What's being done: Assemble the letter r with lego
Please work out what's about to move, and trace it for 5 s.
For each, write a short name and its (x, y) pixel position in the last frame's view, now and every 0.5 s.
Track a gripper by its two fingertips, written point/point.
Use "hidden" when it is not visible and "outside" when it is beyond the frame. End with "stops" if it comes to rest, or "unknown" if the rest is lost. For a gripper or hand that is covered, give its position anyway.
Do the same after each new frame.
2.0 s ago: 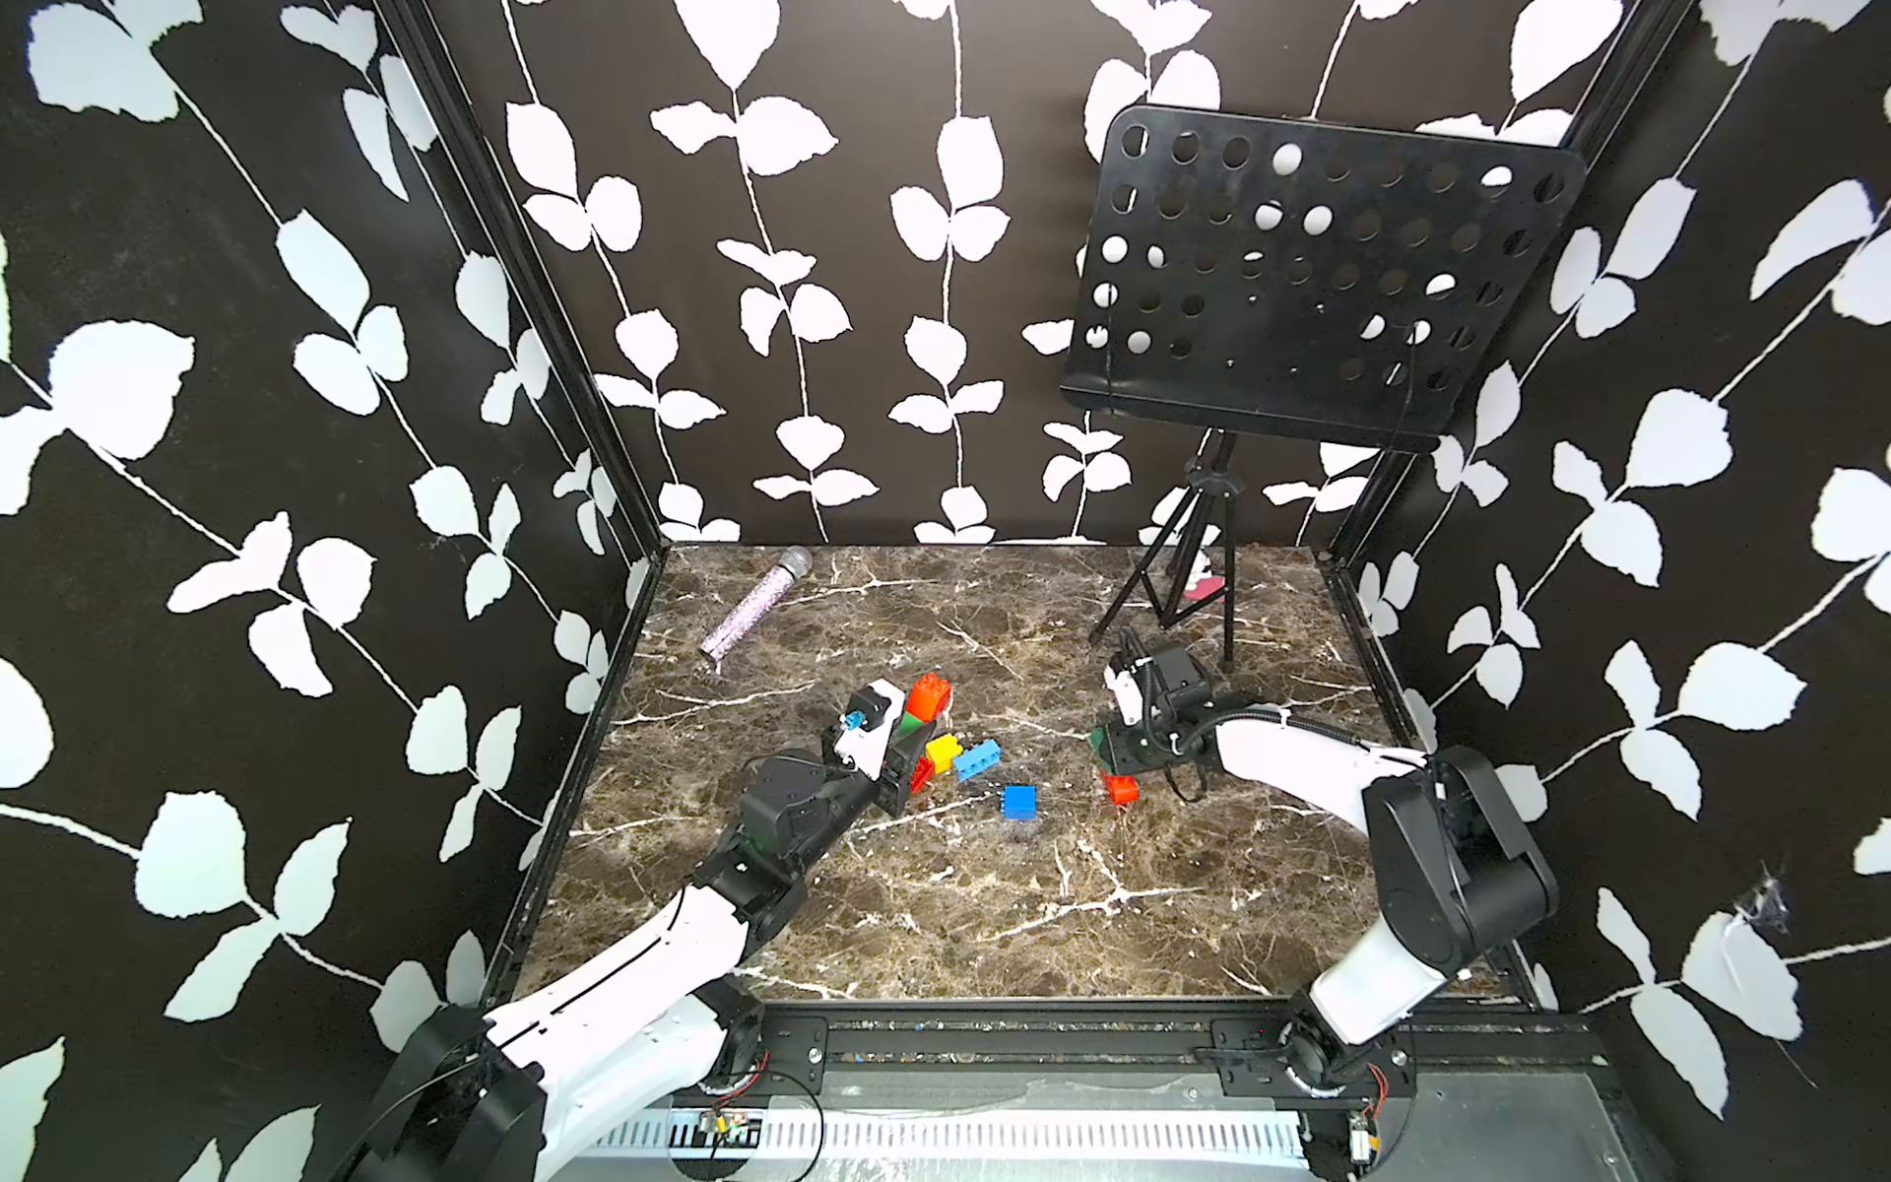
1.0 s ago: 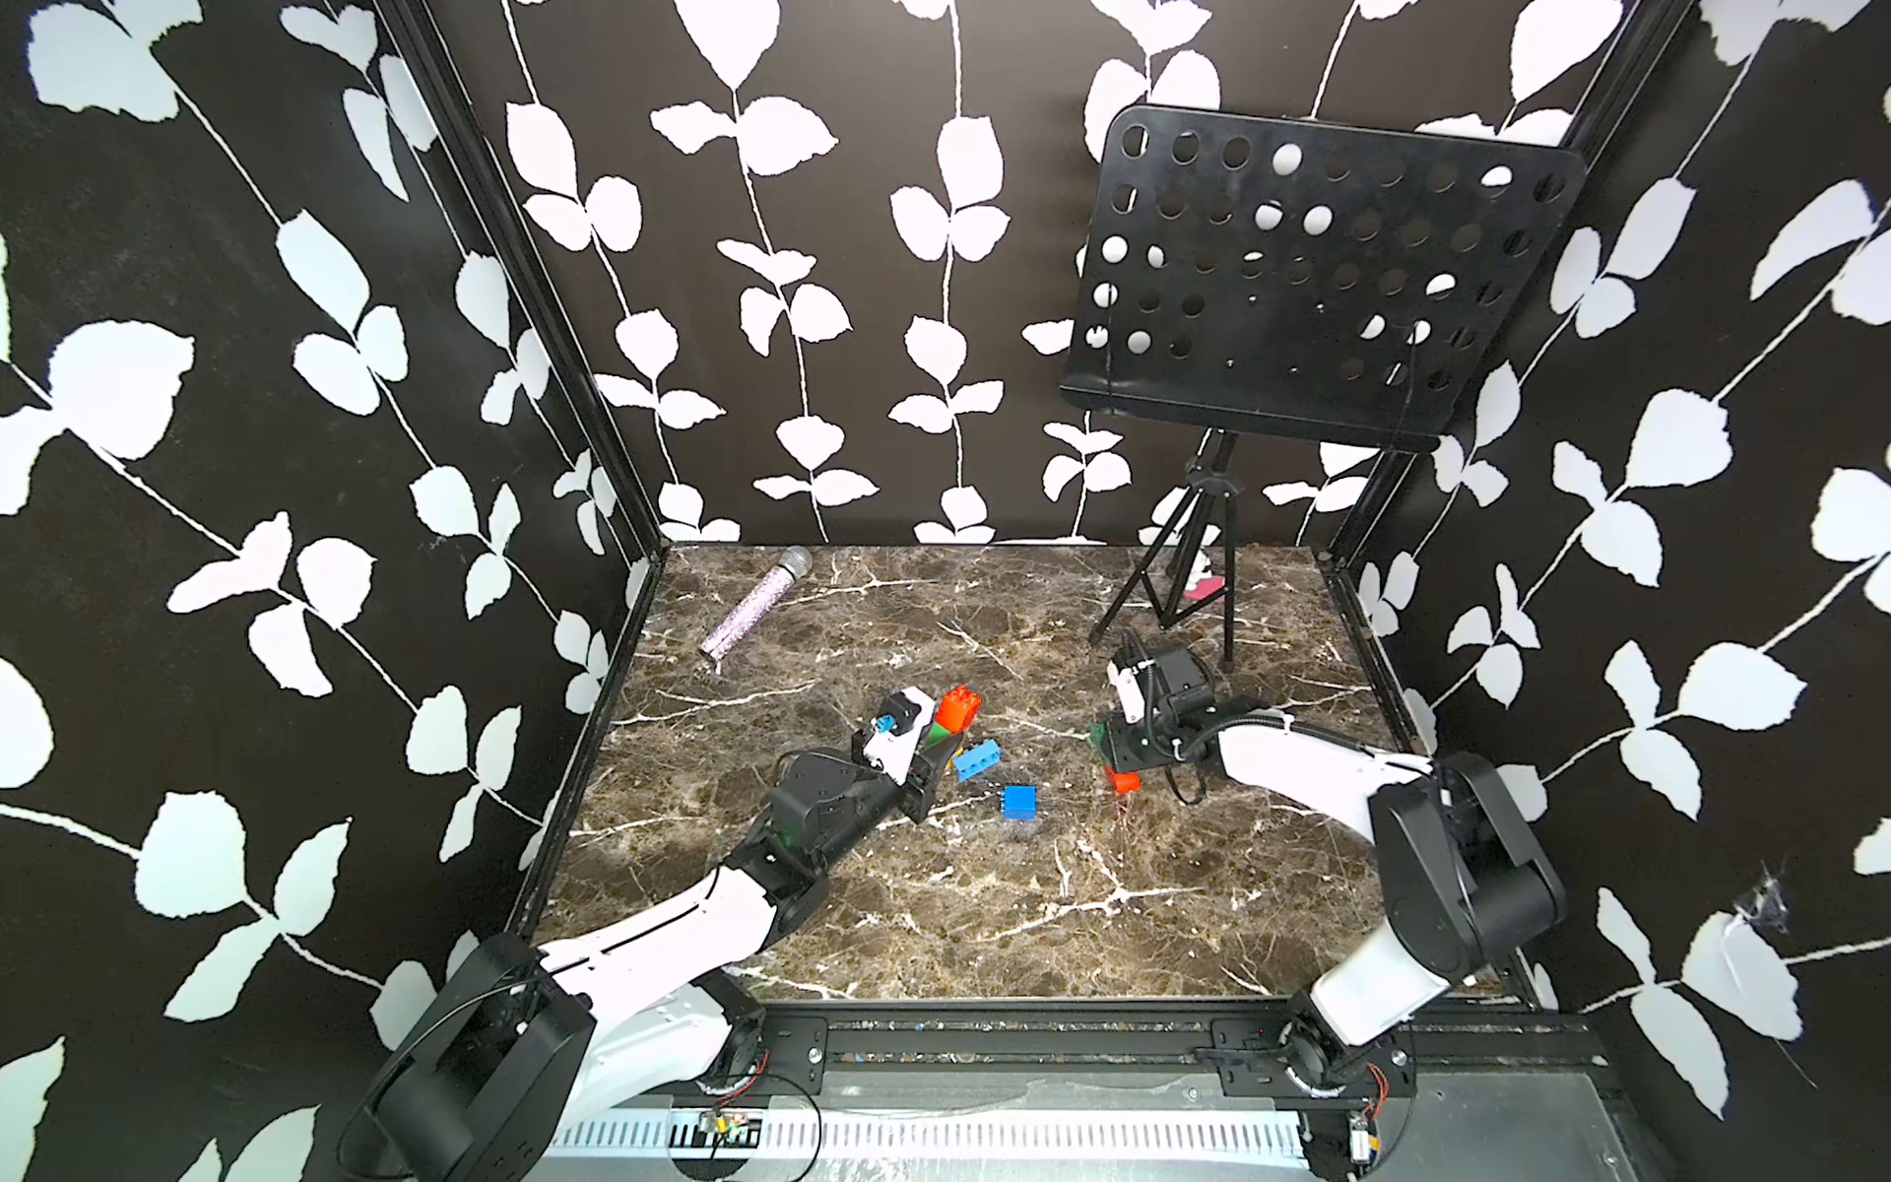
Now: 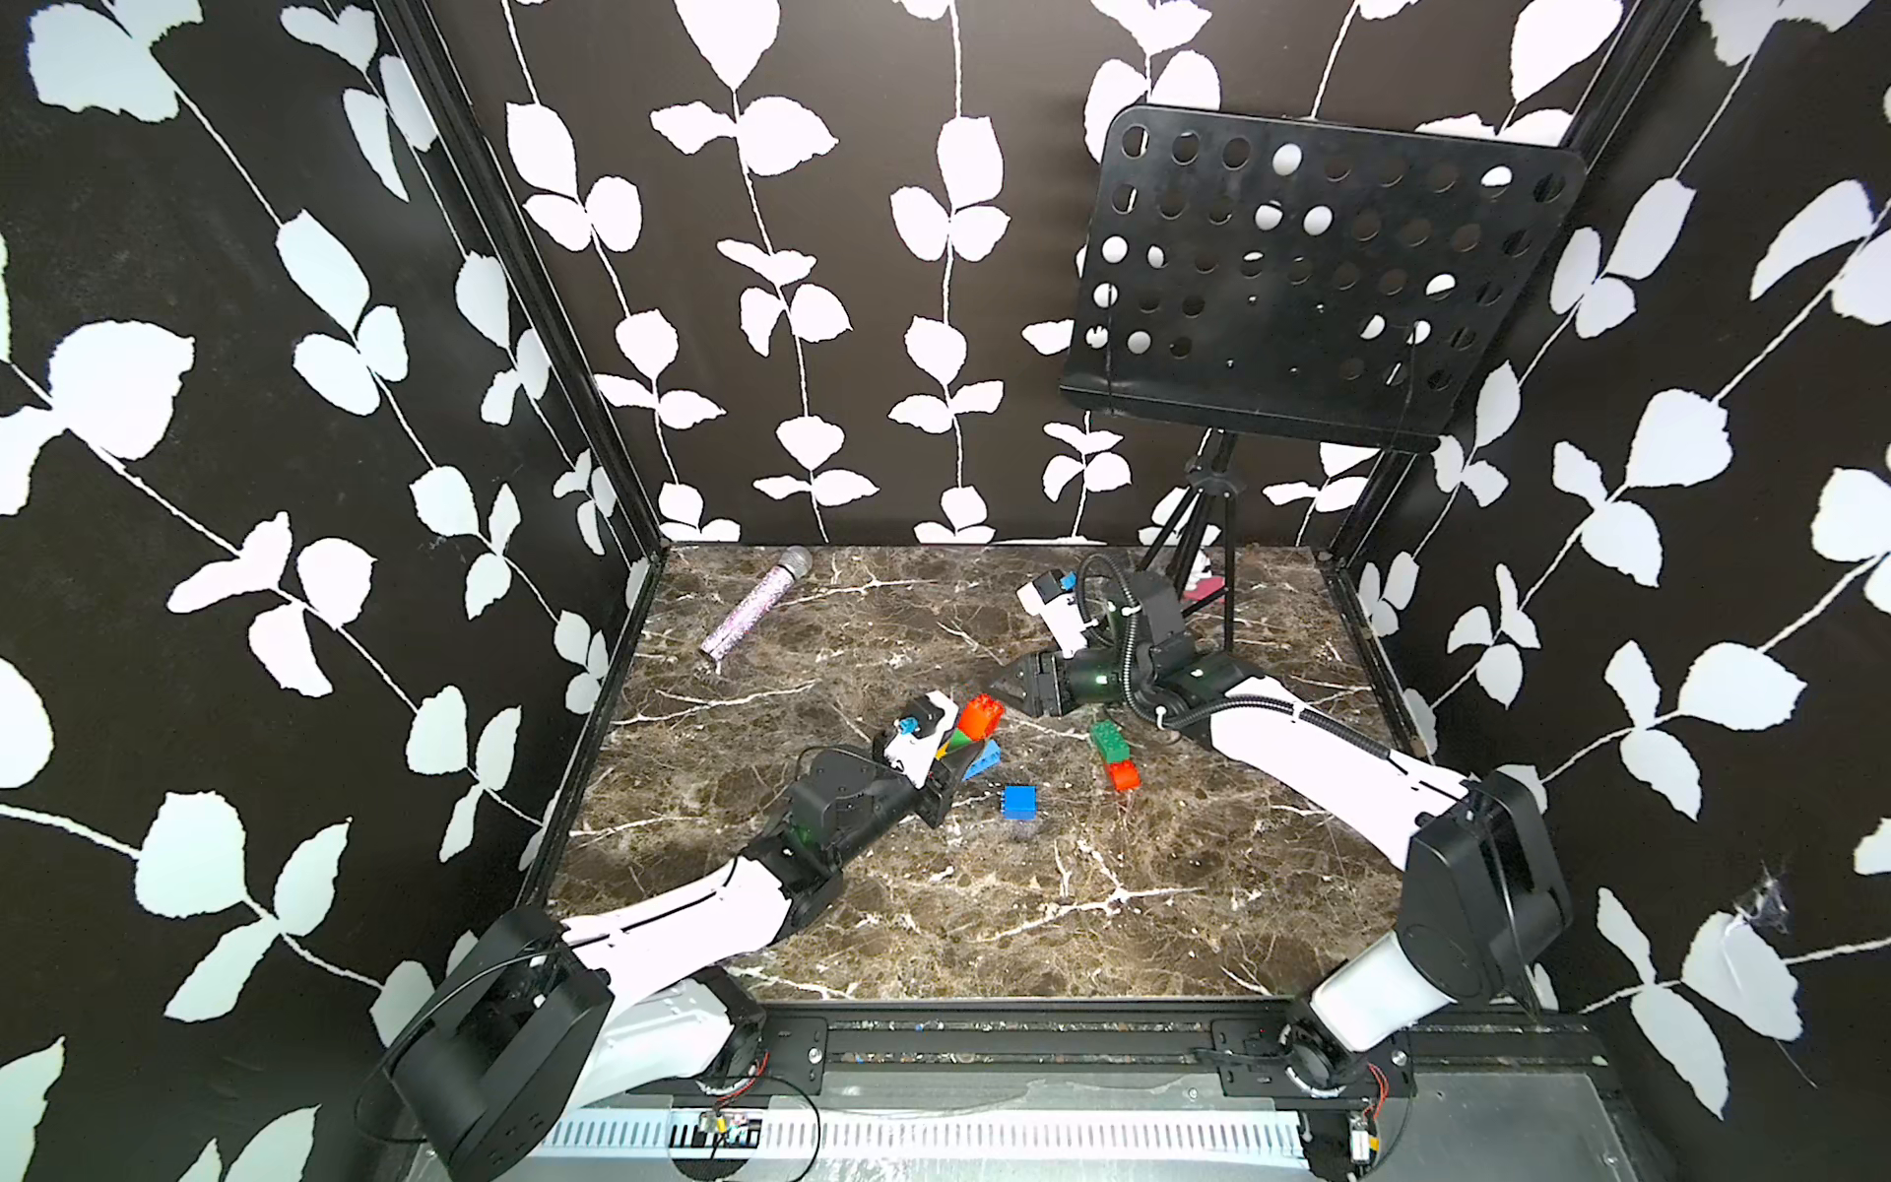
green, orange and red lego piece: (972, 727) (972, 727) (972, 734) (975, 776) (978, 814) stops
left gripper: (945, 736)/(972, 754) (945, 736)/(972, 754) (934, 733)/(986, 763) (901, 714)/(934, 756) (877, 695)/(882, 748) (899, 698)/(901, 748) (901, 701)/(902, 748) (902, 704)/(905, 751) (908, 709)/(911, 754) stops
right gripper: (990, 686)/(1019, 709) (985, 698)/(1005, 722) (982, 703)/(999, 729) (982, 752)/(984, 777) (984, 800)/(970, 823) (984, 794)/(972, 818) (1002, 774)/(995, 801) (1066, 706)/(1091, 750) (1088, 730)/(1109, 771) stops

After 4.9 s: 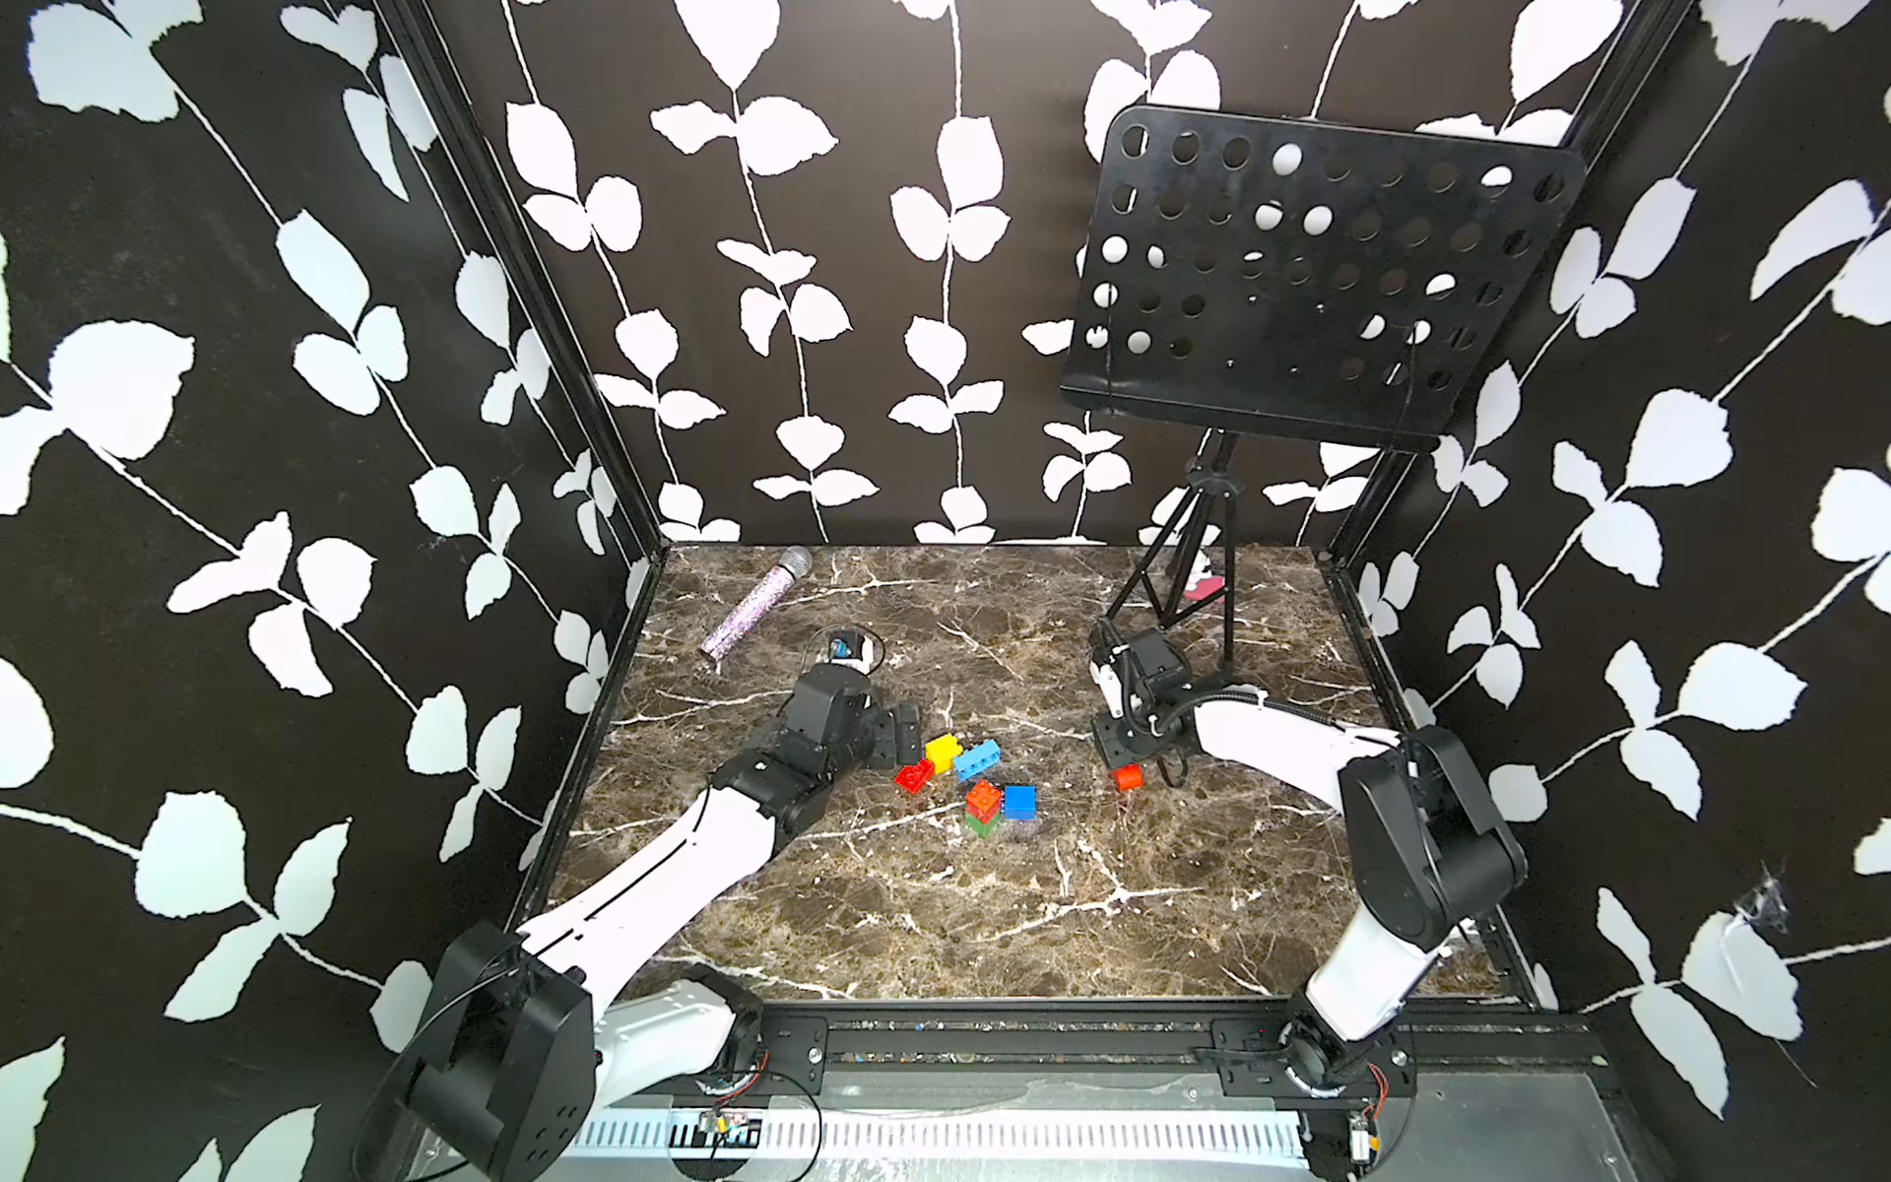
dark green and orange lego piece: (1120, 756) (1120, 756) (1123, 756) (1103, 734) (1042, 784) (1014, 798) stops
left gripper: (919, 709)/(919, 754) (922, 709)/(922, 754) (922, 709)/(922, 754) (946, 707)/(944, 744) (966, 725)/(963, 756) (967, 746)/(964, 778) (969, 758)/(966, 785) stops
right gripper: (1096, 730)/(1114, 765) (1096, 730)/(1114, 765) (1099, 730)/(1117, 765) (1099, 720)/(1117, 748) (1040, 775)/(1060, 799) (1011, 791)/(1032, 813) stops

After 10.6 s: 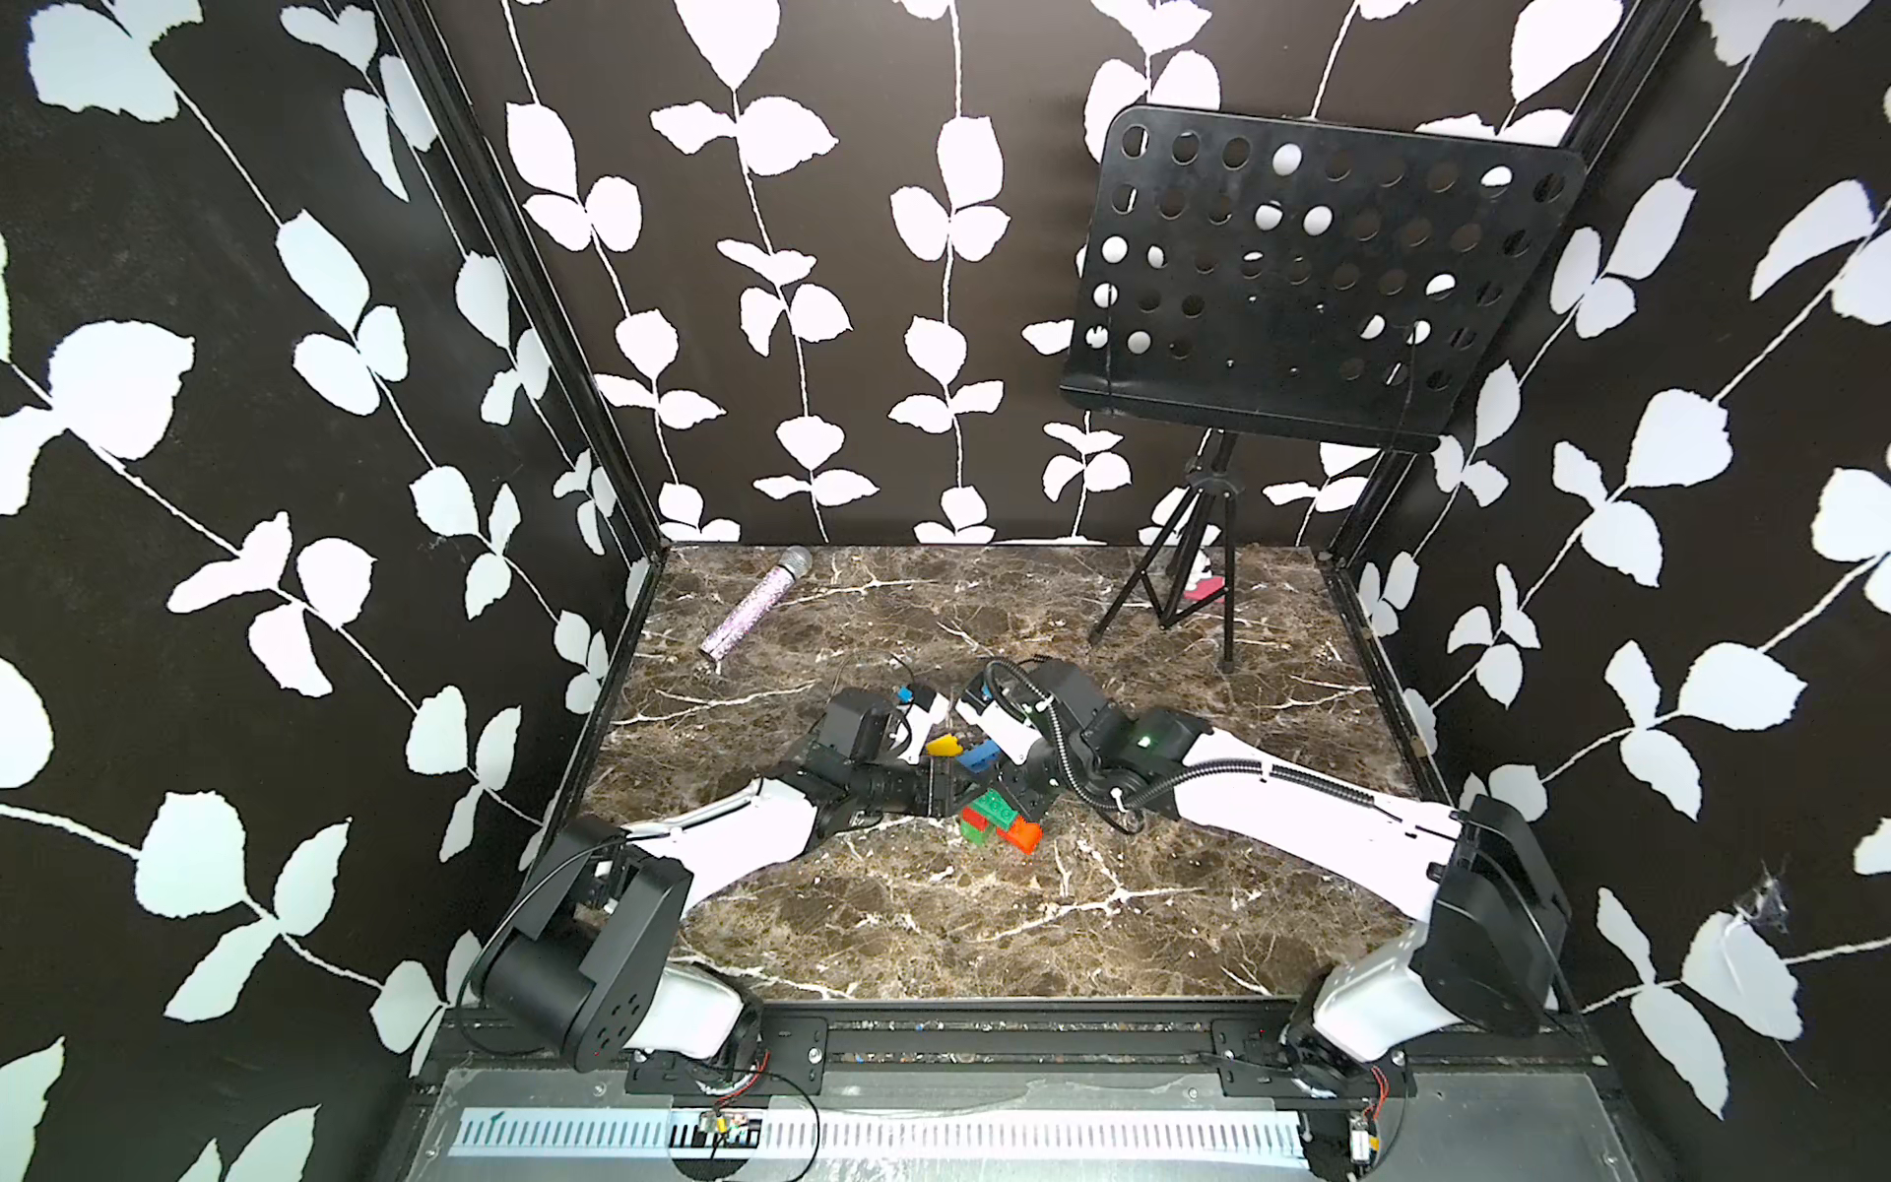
green, orange and red lego piece: (978, 819) (973, 817) (984, 823) (1008, 833) (1008, 833) (1008, 833) (1009, 822) (1000, 784) (935, 720) (892, 697) (885, 683)
dark green and orange lego piece: (1008, 819) (999, 814) (1018, 827) (1052, 848) (1052, 848) (1052, 848) (1049, 839) (1037, 809) (974, 748) (925, 721) (912, 706)
left gripper: (984, 777)/(975, 807) (972, 776)/(963, 807) (942, 754)/(935, 793) (916, 732)/(912, 776) (931, 752)/(923, 789) (938, 759)/(930, 792) (940, 756)/(931, 792) (935, 752)/(927, 786) (904, 723)/(902, 757) (878, 702)/(879, 738) (878, 706)/(881, 743)
right gripper: (996, 777)/(1028, 816) (992, 777)/(1028, 819) (990, 782)/(1026, 822) (1002, 799)/(1035, 835) (1031, 823)/(1066, 853) (1035, 832)/(1065, 859) (1029, 821)/(1054, 844) (1021, 780)/(1042, 799) (965, 709)/(985, 724) (922, 683)/(942, 697) (915, 668)/(932, 683)

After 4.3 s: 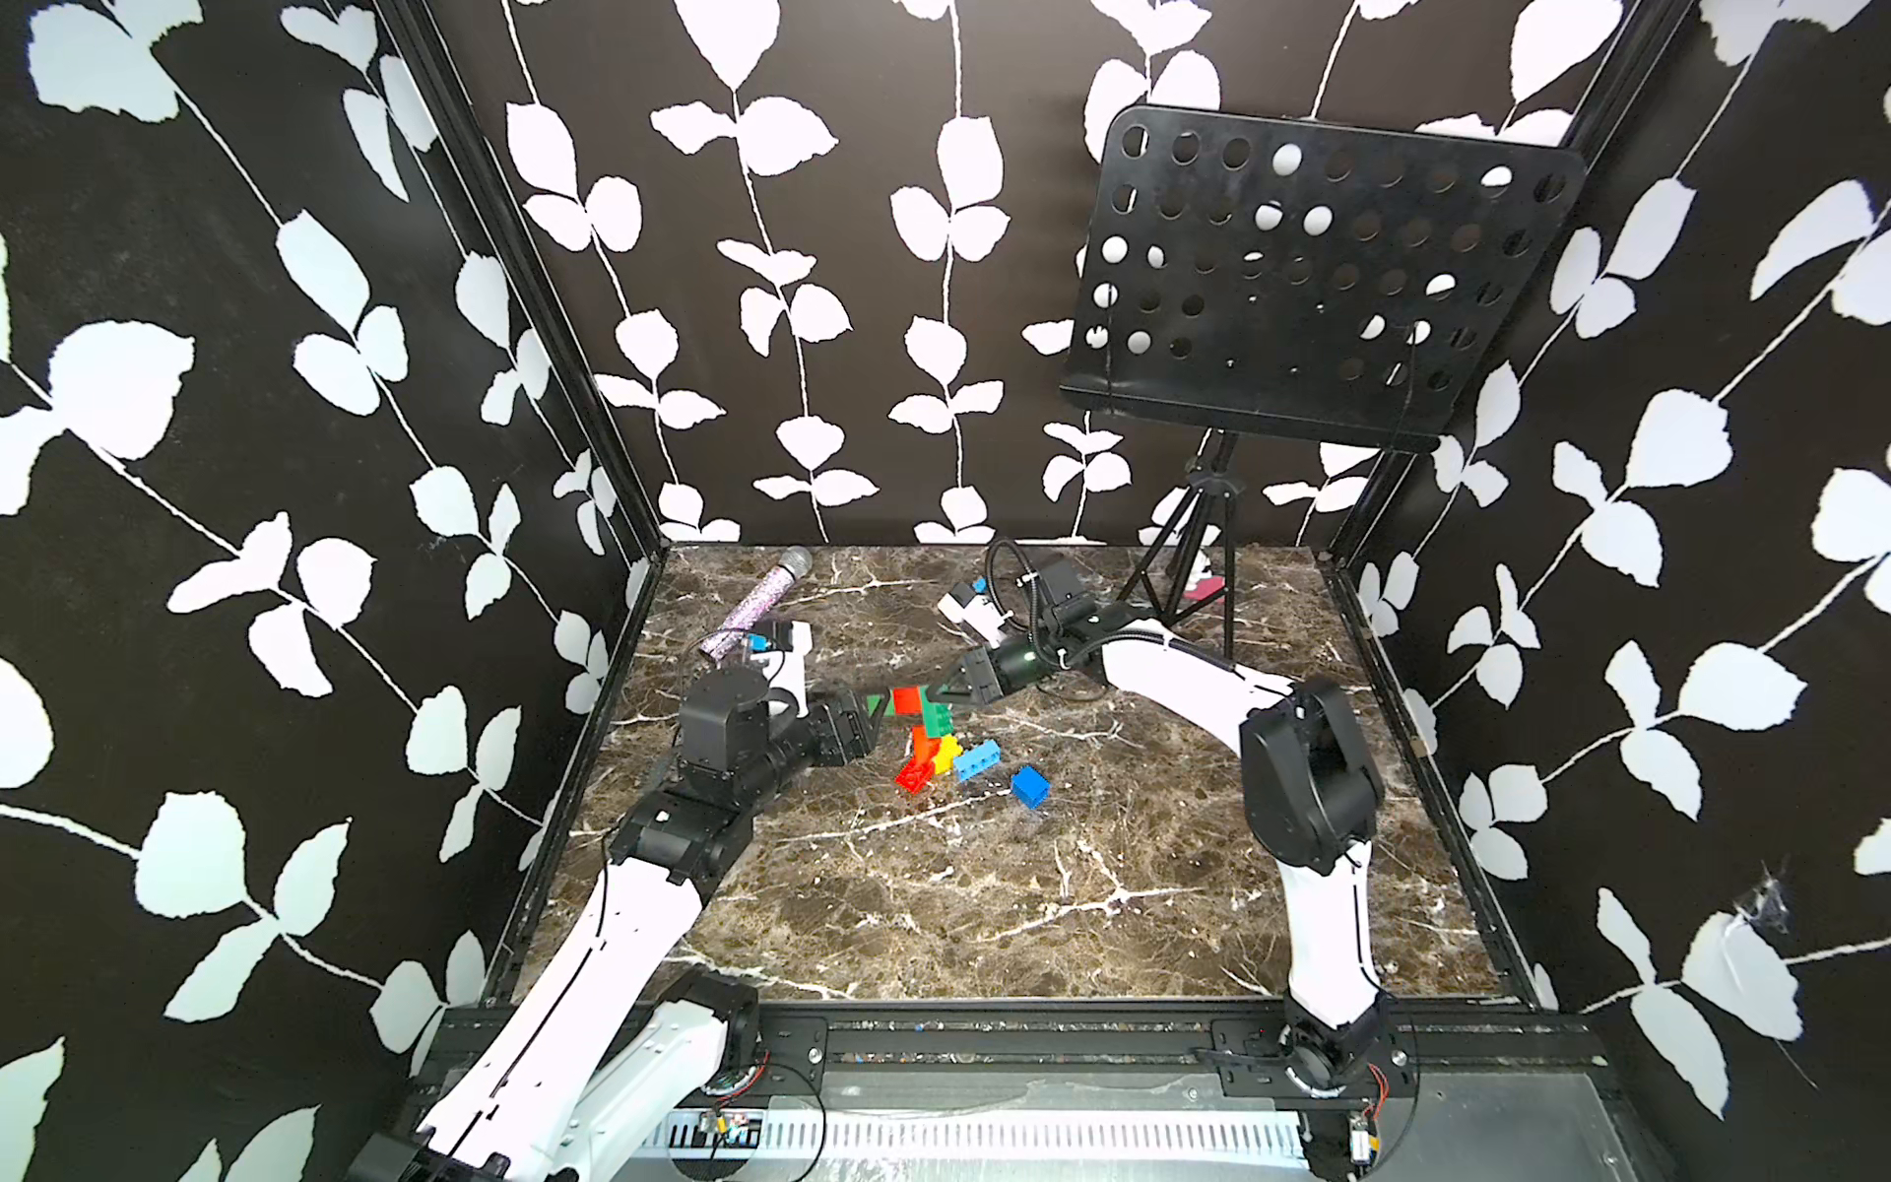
green, orange and red lego piece: (895, 703) (888, 689) (881, 674) (876, 670) (872, 673) (872, 676) (881, 667) (886, 663) (887, 662) (887, 662) (874, 698)
dark green and orange lego piece: (931, 727) (917, 712) (904, 697) (894, 696) (888, 705) (884, 709) (891, 695) stops
left gripper: (878, 700)/(878, 736) (878, 704)/(880, 741) (878, 708)/(882, 746) (874, 709)/(882, 749) (867, 709)/(881, 750) (840, 702)/(854, 746) (833, 705)/(848, 749) (840, 692)/(853, 727) (871, 613)/(875, 643) (893, 602)/(891, 634) (883, 639)/(878, 672)
right gripper: (925, 689)/(945, 703) (917, 674)/(936, 689) (910, 659)/(926, 674) (896, 666)/(912, 682) (878, 687)/(896, 705) (851, 710)/(871, 733) (880, 715)/(894, 748) (941, 687)/(953, 725) (983, 701)/(997, 737) (1000, 716)/(1017, 752) (1000, 724)/(1019, 758)

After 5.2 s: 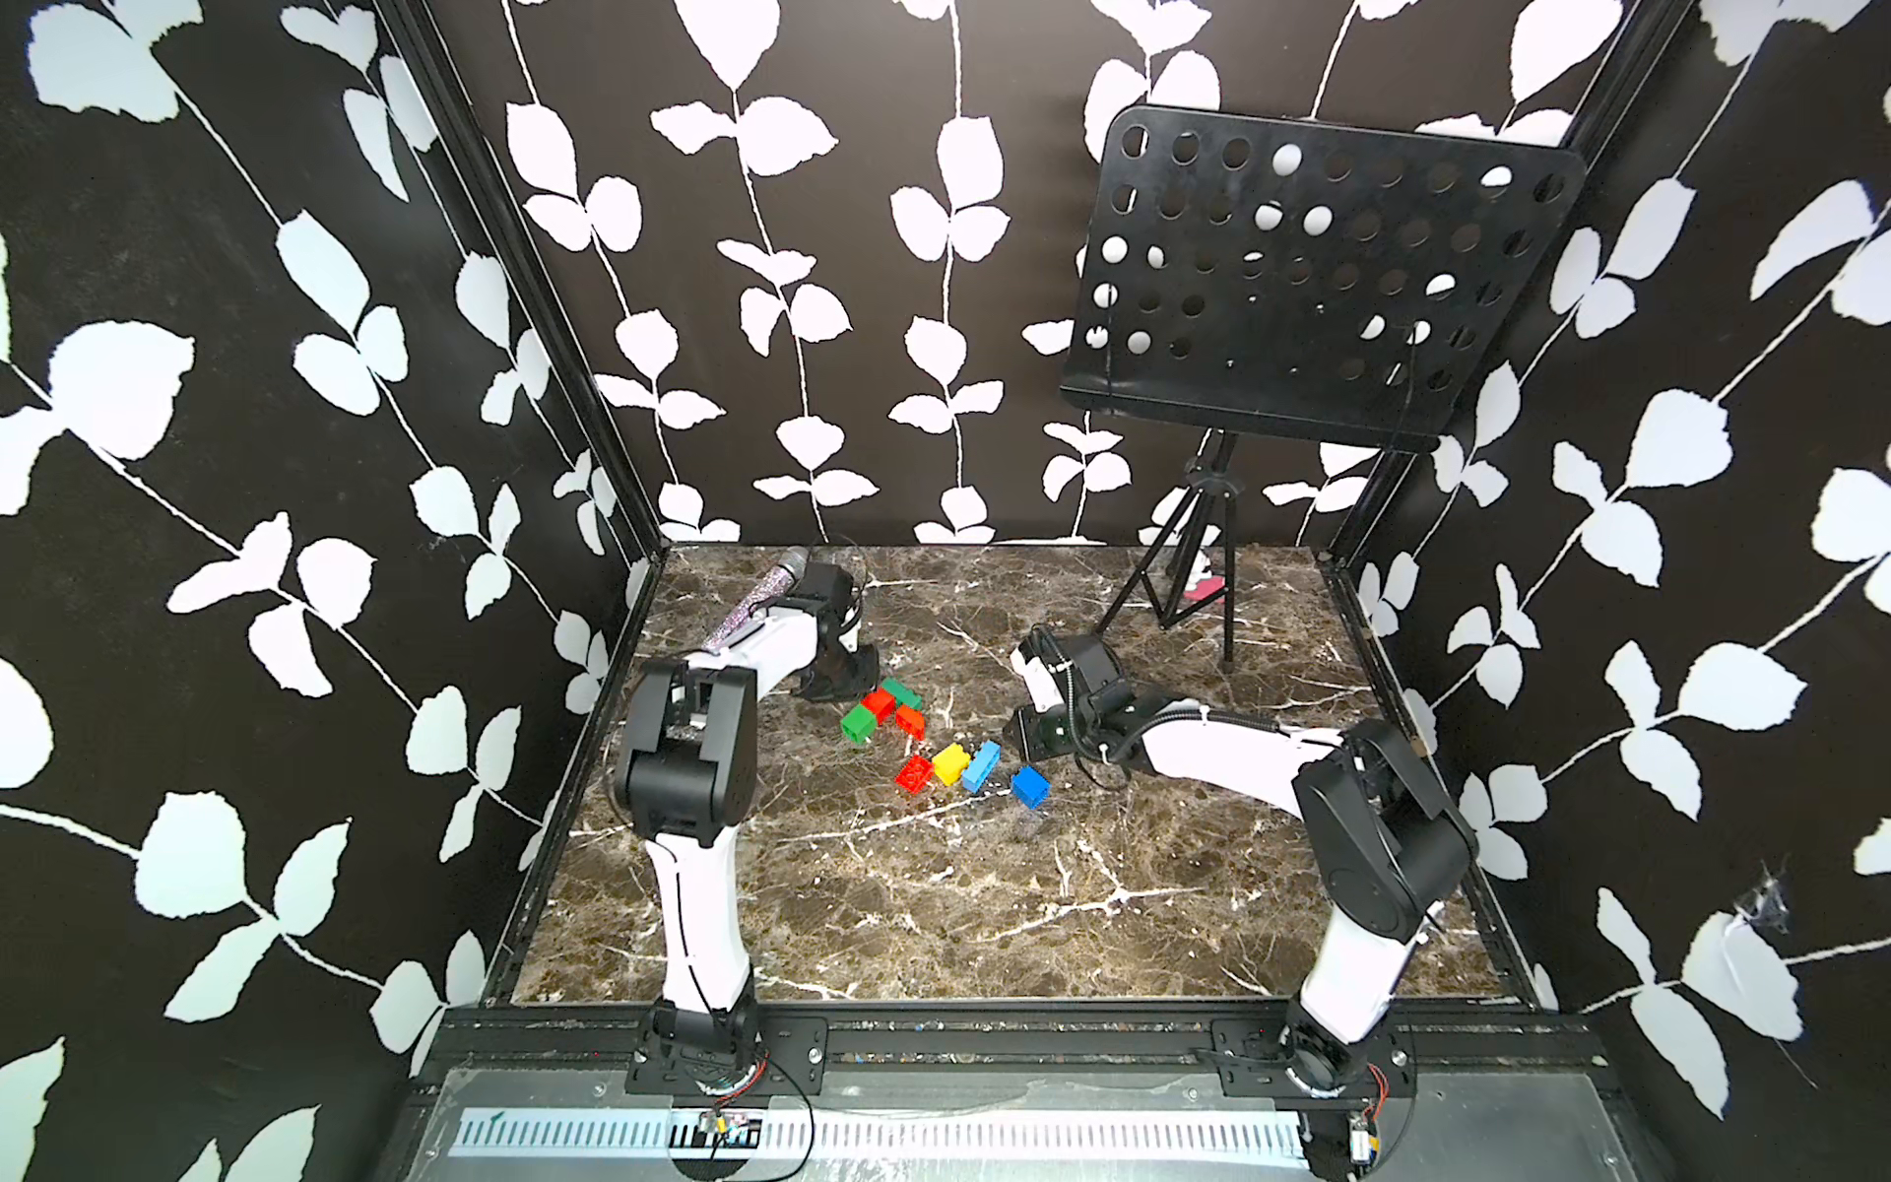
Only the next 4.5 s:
yellow lego brick: (949, 765) (949, 765) (949, 765) (949, 765) (949, 765) (949, 766) (949, 769) (953, 781) (963, 801) (971, 816)
left gripper: (878, 656)/(872, 689) (870, 703)/(862, 740) (869, 725)/(862, 763) (869, 736)/(866, 774) (875, 736)/(872, 777) (873, 732)/(883, 769) (878, 730)/(889, 762) (887, 729)/(898, 761) (921, 740)/(920, 774) (969, 774)/(944, 811)
right gripper: (999, 727)/(1019, 759) (950, 731)/(976, 764) (914, 724)/(939, 757) (901, 715)/(922, 748) (901, 712)/(922, 748) (924, 726)/(948, 755) (937, 740)/(964, 770) (954, 770)/(981, 799) (994, 785)/(1023, 817) (1047, 759)/(1084, 791)

